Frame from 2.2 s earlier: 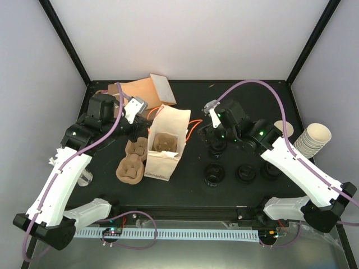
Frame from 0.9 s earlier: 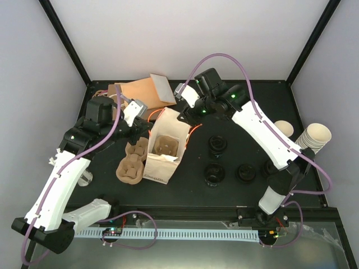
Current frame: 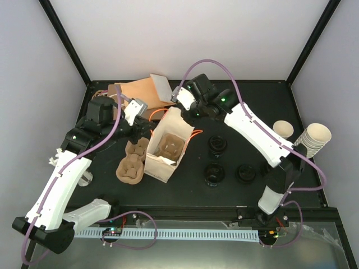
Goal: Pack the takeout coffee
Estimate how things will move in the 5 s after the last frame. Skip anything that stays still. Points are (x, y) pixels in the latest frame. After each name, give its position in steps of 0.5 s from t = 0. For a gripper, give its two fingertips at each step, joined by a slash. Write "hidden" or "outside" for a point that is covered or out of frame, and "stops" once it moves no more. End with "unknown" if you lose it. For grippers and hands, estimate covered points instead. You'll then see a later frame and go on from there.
paper bag with orange handles: (168, 146) (181, 130) (180, 136) (178, 141) (180, 147) (183, 148) (184, 145) stops
brown pulp cup carrier: (168, 152) (178, 133) (178, 138) (176, 140) (178, 142) (181, 142) stops
left gripper: (155, 124)/(154, 127) (161, 121)/(151, 135) (167, 134)/(155, 149) (168, 140)/(155, 155) (169, 147)/(156, 160) (173, 154)/(158, 167) (175, 156)/(159, 169) (174, 151)/(159, 165) (176, 141)/(168, 152) (178, 136)/(171, 144) (176, 137)/(172, 143)
right gripper: (182, 116)/(185, 119) (198, 114)/(200, 117) (205, 130)/(205, 134) (203, 137)/(204, 141) (204, 146)/(205, 150) (206, 153)/(206, 156) (206, 152)/(207, 155) (206, 149)/(206, 152) (206, 149)/(206, 152) (206, 149)/(206, 152) (205, 146)/(207, 154)

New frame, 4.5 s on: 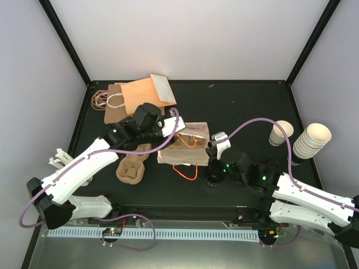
paper bag with orange handles: (183, 144) (183, 145) (182, 146) (181, 144) (177, 135) (180, 129) (184, 120) (181, 122) (179, 125) stops
brown pulp cup carrier: (183, 141) (183, 141) (182, 145) (181, 148) (176, 143) (177, 139) (183, 130) (180, 132) (178, 134) stops
left gripper: (178, 136)/(172, 144) (176, 137)/(172, 143) (172, 133)/(168, 139) (167, 127)/(164, 132) (163, 117)/(161, 121) (166, 110)/(165, 113) (168, 104)/(168, 107) (167, 106)/(166, 108) (165, 109)/(165, 111) stops
right gripper: (206, 149)/(206, 152) (205, 146)/(208, 154) (208, 136)/(212, 153) (211, 127)/(217, 152) (217, 130)/(221, 150) (218, 136)/(220, 153) (212, 138)/(215, 156) (209, 140)/(213, 157) stops

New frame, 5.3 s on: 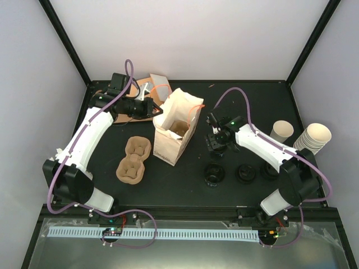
paper bag with orange handles: (177, 126) (177, 129) (174, 134) (171, 140) (168, 140) (170, 143) (174, 147) (179, 160) (175, 156) (176, 155) (174, 158)
brown pulp cup carrier: (175, 136) (175, 138) (173, 142) (170, 148) (168, 149) (170, 150) (175, 153) (178, 161) (175, 159) stops
black lidded coffee cup: (217, 146) (219, 143) (221, 128) (221, 106) (216, 93) (207, 96) (194, 119) (185, 139) (184, 149) (184, 160) (183, 161)
left gripper: (163, 110)/(162, 113) (162, 113)/(161, 115) (161, 118)/(160, 120) (159, 124)/(159, 126) (159, 125)/(159, 127) (157, 126)/(156, 128) (163, 126)/(162, 128) (170, 135)/(168, 138) (172, 135)/(170, 137) (171, 137)/(169, 139) (170, 140)/(168, 142)
right gripper: (206, 137)/(211, 154) (209, 134)/(214, 151) (213, 121)/(218, 138) (216, 101)/(222, 119) (214, 89)/(220, 109) (209, 92)/(214, 111) (200, 110)/(200, 129) (189, 130)/(189, 149) (185, 140)/(188, 159) (183, 151)/(187, 171) (181, 152)/(185, 171)

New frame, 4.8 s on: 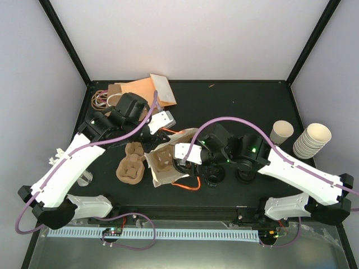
paper bag with orange handles: (174, 157) (172, 160) (173, 160) (174, 161) (176, 162) stops
left gripper: (170, 138)/(168, 141) (171, 142)/(168, 144) (171, 142)/(169, 145) (172, 143)/(170, 145) (172, 143)/(170, 145) (170, 146)/(168, 148) (169, 147)/(167, 149) (169, 147)/(167, 150) stops
right gripper: (182, 153)/(186, 172) (180, 150)/(184, 170) (182, 154)/(187, 173) (187, 155)/(184, 174) (190, 154)/(181, 172) (189, 154)/(178, 172) (187, 153)/(176, 172) (188, 154)/(176, 171) (189, 154)/(177, 171) stops

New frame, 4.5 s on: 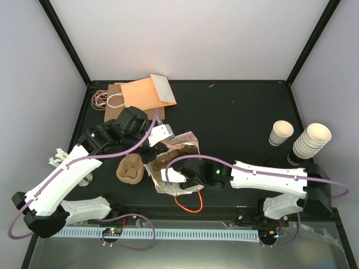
paper bag with orange handles: (174, 164) (175, 165) (176, 165) (175, 169) stops
brown pulp cup carrier: (173, 159) (173, 160) (173, 161) (172, 165) (173, 166) (173, 166) (173, 166) (173, 166) (173, 166) hidden hidden
left gripper: (168, 149)/(166, 151) (170, 150)/(168, 152) (171, 151)/(169, 153) (176, 152)/(172, 157) (177, 155)/(164, 163) (167, 146)/(152, 158) (152, 117)/(145, 127) (165, 118)/(159, 125) (170, 121)/(165, 126) (173, 128)/(168, 131) (174, 131)/(168, 134)

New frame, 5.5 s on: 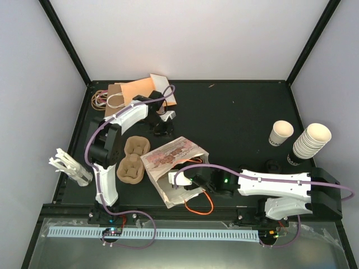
left gripper: (174, 133)/(168, 137) (174, 137)/(169, 140) (175, 138)/(169, 141) (176, 140)/(170, 143) (176, 140)/(171, 144) stops
right gripper: (194, 158)/(176, 169) (192, 159)/(174, 170) (189, 159)/(171, 170) (188, 159)/(170, 170) (186, 158)/(168, 169) (184, 157)/(166, 169) (182, 157)/(164, 168) (179, 156)/(162, 167) stops

